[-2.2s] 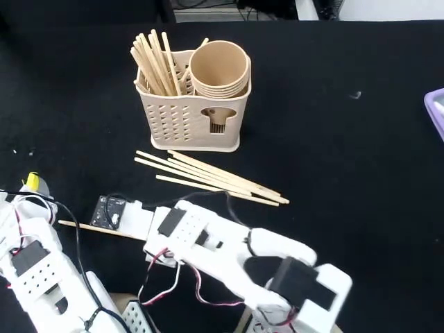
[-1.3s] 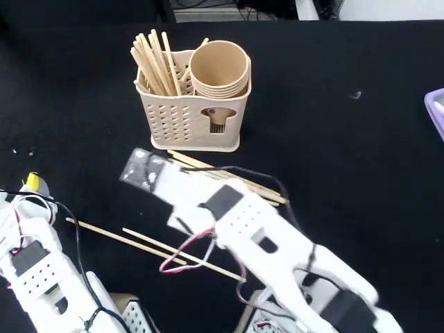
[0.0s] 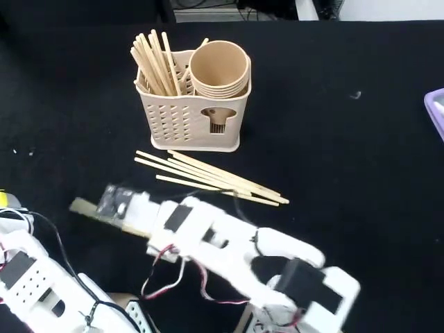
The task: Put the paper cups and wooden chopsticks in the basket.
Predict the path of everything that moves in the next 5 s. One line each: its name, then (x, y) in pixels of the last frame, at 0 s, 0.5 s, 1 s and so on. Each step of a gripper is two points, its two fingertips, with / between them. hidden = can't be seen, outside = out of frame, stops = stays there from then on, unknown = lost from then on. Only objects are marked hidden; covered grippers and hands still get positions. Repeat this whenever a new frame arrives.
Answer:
wooden chopstick: (130, 228) (135, 225) (135, 225) (135, 225) (135, 225) (135, 225) (136, 240) (140, 206) (146, 124) (150, 54) (144, 30)
wooden chopstick: (183, 248) (189, 237) (186, 243) hidden hidden (187, 239) (185, 253) (187, 226) (178, 153) (167, 87) (155, 58)
left gripper: (1, 191)/(6, 194) (1, 191)/(6, 194) (1, 191)/(6, 194) (1, 191)/(6, 194) (1, 191)/(6, 194) (1, 191)/(6, 194) (1, 191)/(6, 194) (1, 191)/(6, 194) (13, 183)/(19, 186) (25, 177)/(31, 180) (33, 173)/(37, 176)
right gripper: (165, 246)/(172, 230) (176, 240)/(186, 222) (165, 245)/(174, 226) (160, 249)/(171, 224) (157, 247)/(167, 222) (154, 244)/(163, 219) (160, 250)/(162, 243) (172, 224)/(176, 218) (162, 146)/(171, 137) (148, 70)/(162, 59) (127, 12)/(141, 3)

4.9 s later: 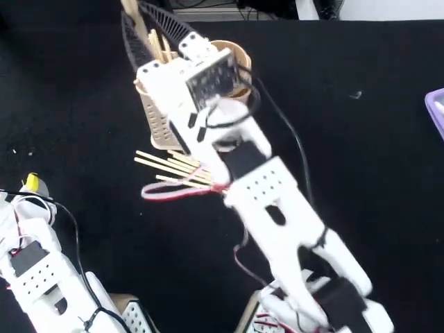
wooden chopstick: (142, 31) (154, 24) (154, 49) (158, 70) (162, 78) stops
wooden chopstick: (153, 59) (166, 53) (173, 67) (180, 78) (185, 80) stops
wooden chopstick: (194, 172) (194, 172) (194, 172) (194, 172) (194, 172) (194, 172) (194, 172) (191, 177) (184, 184) (173, 188) (161, 192)
wooden chopstick: (228, 180) (228, 180) (228, 180) (228, 180) (228, 180) (228, 180) (228, 180) (222, 186) (214, 194) (205, 196) (196, 199)
wooden chopstick: (193, 177) (193, 177) (193, 177) (193, 177) (193, 177) (193, 177) (193, 177) (190, 181) (186, 186) (184, 186) (181, 186)
wooden chopstick: (217, 190) (217, 190) (217, 190) (217, 190) (217, 190) (217, 190) (217, 190) (216, 194) (213, 201) (208, 208) (204, 214)
wooden chopstick: (230, 179) (230, 179) (230, 179) (230, 179) (230, 179) (230, 179) (230, 179) (229, 183) (227, 188) stops
right gripper: (124, 12)/(138, 3) (144, 12)/(156, 5) (145, 34)/(160, 25) (155, 56)/(173, 44) (177, 91)/(195, 75) (200, 139)/(216, 118) (222, 187)/(236, 162) (226, 204)/(237, 183) (222, 206)/(228, 192) (216, 209)/(221, 198) (209, 213)/(213, 205)

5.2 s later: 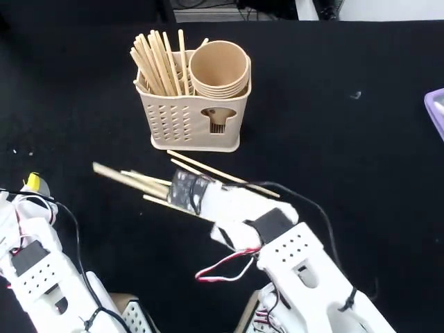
wooden chopstick: (157, 193) (122, 97) (155, 54) (158, 46) (149, 44) (148, 46) (166, 78) stops
wooden chopstick: (194, 200) (166, 128) (171, 81) (166, 64) (157, 52) (155, 51) (179, 78) stops
right gripper: (207, 214)/(211, 207) (176, 151)/(184, 144) (167, 93)/(179, 86) (159, 72)/(171, 65) (150, 60)/(160, 54) (149, 62)/(160, 57) (151, 51)/(166, 41) (128, 112)/(143, 101) (209, 210)/(220, 183) (220, 227)/(230, 198) (213, 225)/(222, 196)

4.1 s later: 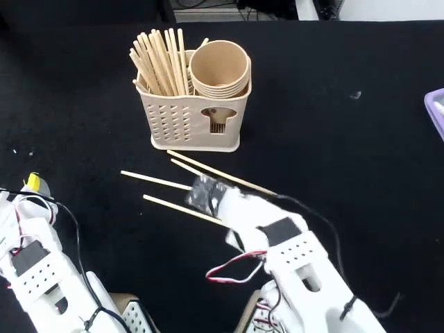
wooden chopstick: (180, 186) (180, 186) (180, 186) (179, 190) (176, 200) (174, 207) (174, 207) (171, 215) (165, 210) (143, 154) (146, 75)
wooden chopstick: (203, 216) (203, 216) (203, 216) (202, 218) (200, 222) (199, 225) (199, 225) (199, 225) (195, 219) (177, 178) (159, 96)
right gripper: (225, 229)/(236, 200) (219, 227)/(228, 198) (212, 225)/(220, 196) (210, 225)/(217, 197) (214, 229)/(220, 204) (216, 233)/(222, 208) (203, 237)/(210, 210) (195, 229)/(198, 217) (194, 221)/(196, 213) (176, 180)/(181, 173) (150, 96)/(162, 86)

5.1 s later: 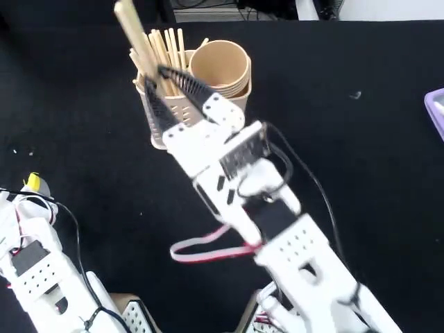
wooden chopstick: (148, 59) (151, 71) (154, 83) (155, 88) stops
wooden chopstick: (155, 78) (155, 84) (154, 90) stops
wooden chopstick: hidden hidden (228, 180) (228, 180) (228, 180) (228, 180) (224, 193) (206, 208) (192, 217) stops
wooden chopstick: hidden hidden (223, 173) (223, 173) (223, 173) (223, 173) (221, 185) (205, 203) (194, 213) stops
right gripper: (145, 77)/(158, 67) (146, 65)/(161, 53) (147, 53)/(165, 39) (174, 103)/(193, 88) (235, 183)/(251, 165) (251, 200)/(264, 181) (252, 207)/(258, 196) (239, 220)/(242, 212) (215, 228)/(219, 215) (185, 221)/(192, 201) (174, 217)/(180, 196)

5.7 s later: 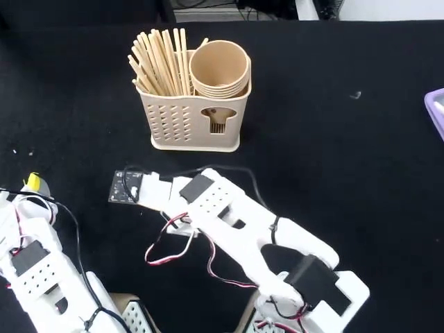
wooden chopstick: (190, 218) (190, 216) (188, 207) (183, 189) (161, 126) (158, 58) (162, 52) (168, 72) (170, 76) stops
wooden chopstick: (196, 210) (195, 212) (193, 206) (190, 188) (169, 124) (163, 58) (165, 54) (173, 74) (175, 78) stops
left gripper: (33, 173)/(37, 176) (33, 173)/(37, 176) (33, 173)/(37, 176) (33, 173)/(37, 176) (33, 173)/(37, 176) (33, 173)/(37, 176) (33, 173)/(37, 176) (31, 175)/(37, 177) (6, 190)/(10, 186) (41, 192)/(46, 189) (93, 191)/(99, 190)
right gripper: (165, 217)/(171, 196) (166, 213)/(169, 200) (165, 203)/(167, 195) (161, 184)/(164, 176) (138, 110)/(149, 101) (139, 39)/(152, 30) (149, 32)/(168, 20) (186, 54)/(205, 42) (260, 112)/(269, 107) (278, 153)/(285, 150) (280, 187)/(286, 185)

